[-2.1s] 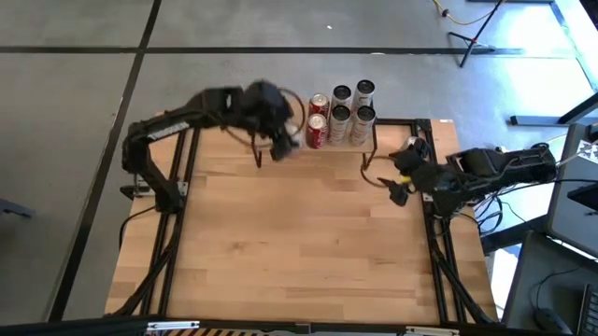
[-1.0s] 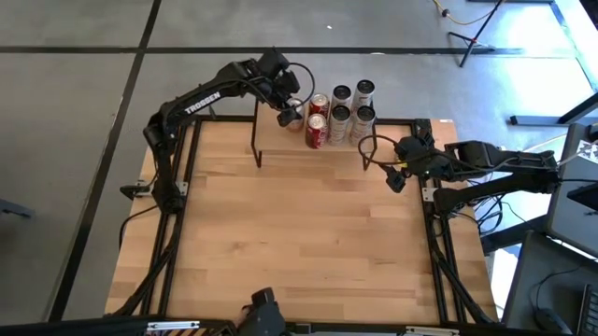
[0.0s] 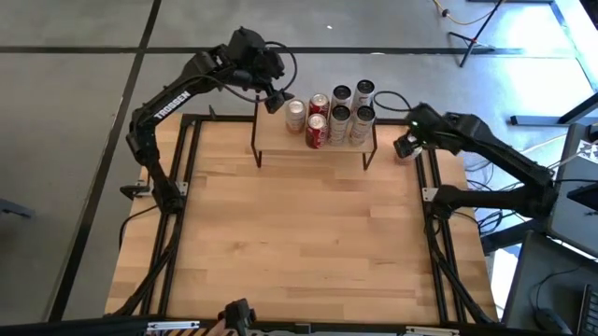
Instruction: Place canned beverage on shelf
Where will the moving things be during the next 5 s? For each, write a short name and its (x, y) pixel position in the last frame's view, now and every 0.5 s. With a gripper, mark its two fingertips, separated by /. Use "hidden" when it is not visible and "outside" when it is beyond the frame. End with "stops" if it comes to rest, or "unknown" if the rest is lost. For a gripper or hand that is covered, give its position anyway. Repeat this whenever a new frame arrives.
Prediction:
silver and orange can: (406, 151) (406, 151) (406, 151) (406, 151) (406, 151) (407, 158) (391, 173) (368, 189) (343, 207) (334, 212) (333, 214)
robot's left gripper: (285, 75)/(294, 96) (289, 81)/(297, 102) (290, 80)/(298, 102) (290, 80)/(298, 102) (292, 82)/(299, 104) (298, 98)/(306, 118) (308, 149)/(319, 170) (296, 192)/(306, 219) (268, 206)/(273, 235) (268, 215)/(270, 244) (282, 223)/(286, 252)
robot's right gripper: (403, 141)/(424, 132) (408, 142)/(430, 136) (402, 142)/(424, 138) (404, 149)/(424, 146) (406, 147)/(422, 144) (413, 151)/(428, 146) (403, 172)/(409, 160) (373, 189)/(375, 174) (339, 209)/(343, 193) (331, 216)/(334, 200) (336, 223)/(338, 201)

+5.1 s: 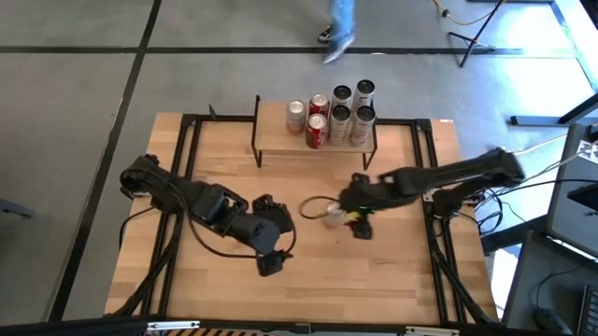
silver and orange can: (334, 214) (334, 214) (334, 214) (332, 210) (331, 206) (314, 173) (297, 137) (295, 131) stops
robot's left gripper: (287, 226)/(292, 254) (318, 211)/(328, 234) (329, 196)/(340, 216) (331, 200)/(342, 217) (334, 199)/(342, 211) (315, 159)/(324, 173) (295, 118)/(301, 132) stops
robot's right gripper: (342, 223)/(343, 201) (383, 216)/(383, 195) (389, 214)/(390, 194) (390, 215)/(391, 195) (391, 215)/(391, 195) (387, 210)/(389, 190) (379, 200)/(385, 182) (377, 199)/(384, 182) stops

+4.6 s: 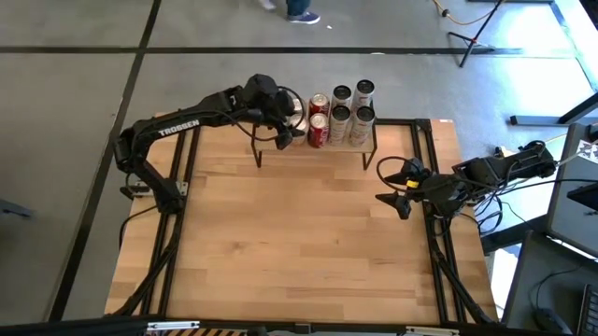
robot's left gripper: (299, 115)/(304, 131) (296, 118)/(301, 133) (295, 119)/(301, 135) (296, 109)/(304, 130) (304, 96)/(312, 119) (315, 146)/(315, 160) (313, 180)/(313, 183) (309, 200)/(309, 204) (268, 193)/(268, 196) (245, 189)/(245, 192) (238, 193)/(238, 196)
robot's right gripper: (376, 196)/(384, 181) (373, 196)/(381, 181) (370, 199)/(378, 184) (369, 200)/(377, 185) (368, 200)/(376, 185) (380, 185)/(382, 174) (401, 179)/(401, 177) (400, 183)/(400, 179) (389, 193)/(389, 189) (395, 190)/(394, 186) (391, 195)/(390, 190)

